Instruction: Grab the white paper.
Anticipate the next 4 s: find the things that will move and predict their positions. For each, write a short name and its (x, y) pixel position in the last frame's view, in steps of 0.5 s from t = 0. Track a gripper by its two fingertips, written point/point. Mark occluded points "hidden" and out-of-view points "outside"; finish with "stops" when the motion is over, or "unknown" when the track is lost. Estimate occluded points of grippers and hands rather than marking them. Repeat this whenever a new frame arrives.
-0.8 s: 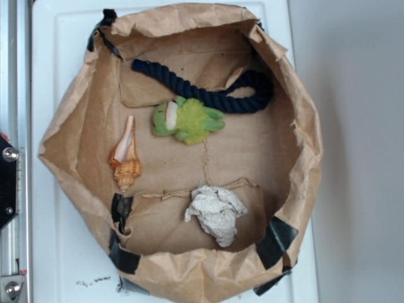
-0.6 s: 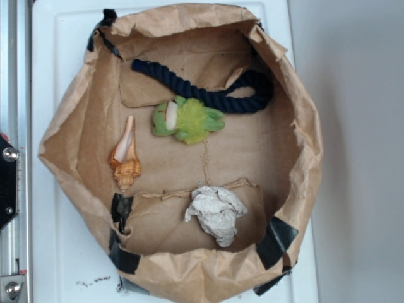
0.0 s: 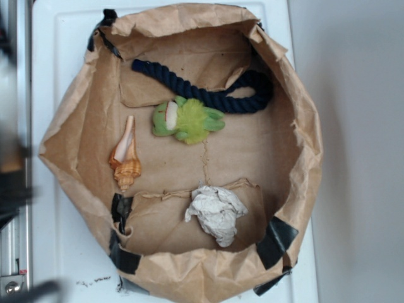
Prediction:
black robot gripper: outside (205, 167)/(268, 177) (180, 174)/(243, 193) (185, 176)/(246, 194) (188, 182)/(245, 200) (188, 194)/(240, 210) (193, 211)/(236, 226) (206, 215)/(242, 229) (235, 176)/(271, 188)

